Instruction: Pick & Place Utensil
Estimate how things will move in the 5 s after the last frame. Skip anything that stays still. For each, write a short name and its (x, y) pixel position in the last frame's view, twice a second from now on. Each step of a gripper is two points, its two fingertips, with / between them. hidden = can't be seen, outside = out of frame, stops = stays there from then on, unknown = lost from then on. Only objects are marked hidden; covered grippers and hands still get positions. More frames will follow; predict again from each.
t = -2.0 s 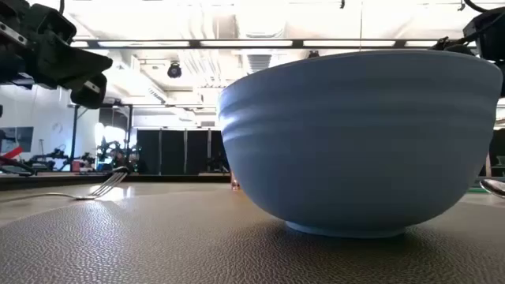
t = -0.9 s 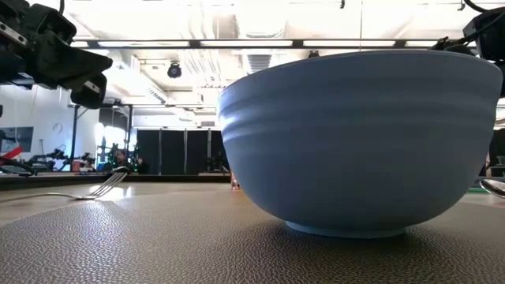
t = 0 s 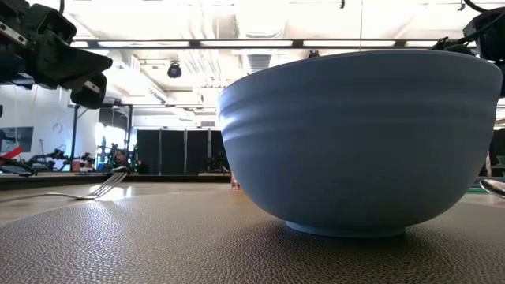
robot's left gripper: (105, 75)/(105, 75) (105, 75)/(105, 75) (105, 75)/(105, 75) (105, 76)/(105, 76) (107, 70)/(107, 70) (123, 48)/(123, 48) (126, 32)/(122, 29) (141, 28)/(140, 17) (170, 35)/(177, 27) (197, 46)/(206, 40) (216, 53)/(226, 47)

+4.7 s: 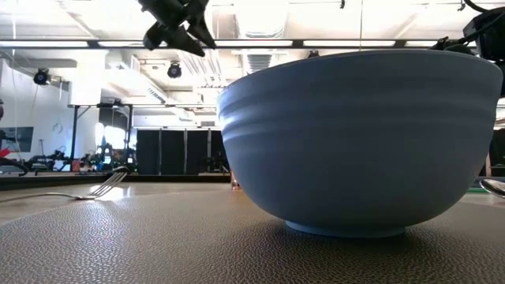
amber faceted cup: (249, 147) (249, 147) (249, 147) (249, 147) (249, 147) (249, 147) (246, 146) (237, 135) (218, 99) (200, 93) (186, 97)
robot's left gripper: (205, 50)/(215, 44) (221, 60)/(231, 55) (230, 82)/(240, 77) (228, 100)/(238, 95) (230, 101)/(240, 95) (225, 116)/(234, 111) (228, 115)/(230, 114) (229, 105)/(229, 105) (209, 62)/(209, 62) (194, 48)/(194, 48) (194, 66)/(194, 66)

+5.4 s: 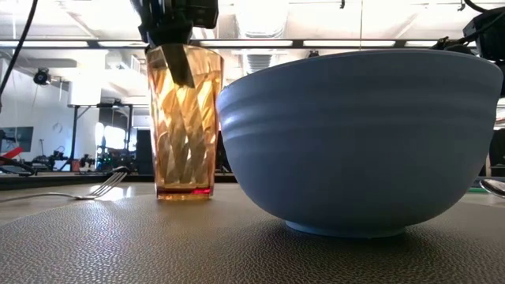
amber faceted cup: (185, 122) (177, 124) stops
robot's left gripper: (187, 85)/(187, 85) (182, 86)/(182, 86) (181, 87)/(181, 85) (183, 89)/(181, 83) (184, 80)/(182, 71) (196, 35)/(193, 23) (202, 12)/outside outside (146, 22)/(132, 1) (122, 16)/outside (117, 10)/outside
robot's right gripper: (383, 106)/(383, 106) (383, 106)/(383, 106) (383, 106)/(383, 106) (383, 106)/(383, 106) (383, 106)/(383, 106) (379, 85)/(379, 85) (399, 8)/(399, 8) outside outside outside (371, 5)/(371, 5)

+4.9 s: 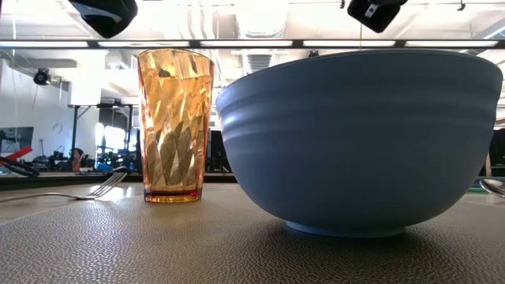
blue bowl: (358, 142) (358, 142) (358, 142) (358, 142) (361, 140) (381, 133) (349, 144) (289, 147) (293, 153) (297, 157) (297, 156)
robot's left gripper: (117, 11)/outside (118, 10)/outside (111, 31)/(86, 9) (112, 27)/(87, 4) stops
robot's right gripper: (375, 1)/(375, 1) (365, 36)/(363, 39) (348, 59)/(335, 75) (332, 105)/(322, 115) (329, 126)/(322, 131) (326, 133)/(326, 133) (313, 112)/(313, 112) (293, 118)/(293, 118) (304, 131)/(304, 131) (303, 130)/(304, 133) (311, 128)/(312, 134)

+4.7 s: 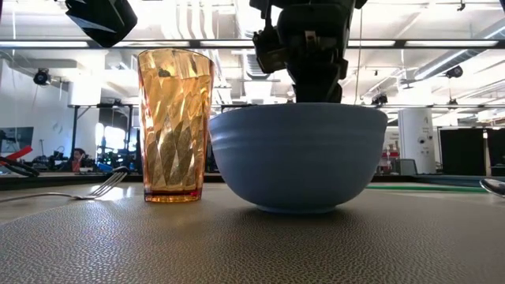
robot's left gripper: (113, 26)/(87, 3) (114, 27)/(89, 3) (113, 30)/(92, 4) (95, 9)/outside (54, 34)/(39, 8) (27, 89)/(23, 75) (17, 120)/(8, 112) (22, 147)/(19, 146) (15, 172)/(12, 172) (32, 182)/(33, 182) (34, 196)/(35, 200)
robot's right gripper: (301, 131)/(303, 134) (312, 119)/(312, 126) (323, 61)/(321, 71) (353, 54)/(352, 61) (369, 59)/(368, 68) (372, 60)/(370, 68) (371, 61)/(370, 67) (368, 58)/(367, 64) (368, 59)/(367, 64) (364, 56)/(363, 61) (364, 56)/(363, 61)

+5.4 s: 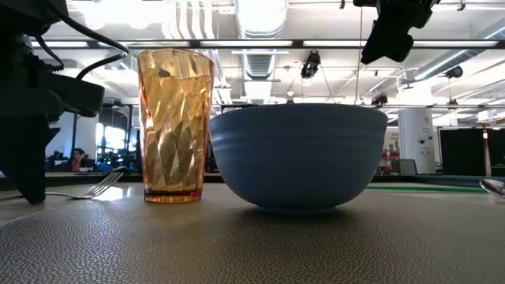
metal fork: (58, 193) (60, 194) (54, 156) (86, 72) (125, 11) (171, 0) (216, 1) (240, 2) hidden hidden hidden
robot's left gripper: (28, 197)/(28, 200) (23, 199)/(23, 199) (28, 159)/(28, 159) (79, 75)/(79, 75) (142, 6)/(142, 6) outside outside (260, 21)/(260, 22) (296, 7)/(296, 8) outside outside
robot's right gripper: (364, 56)/(364, 61) (364, 56)/(364, 61) (364, 57)/(364, 61) (365, 57)/(364, 62) (365, 57)/(364, 62) (359, 50)/(359, 55) outside outside outside outside outside

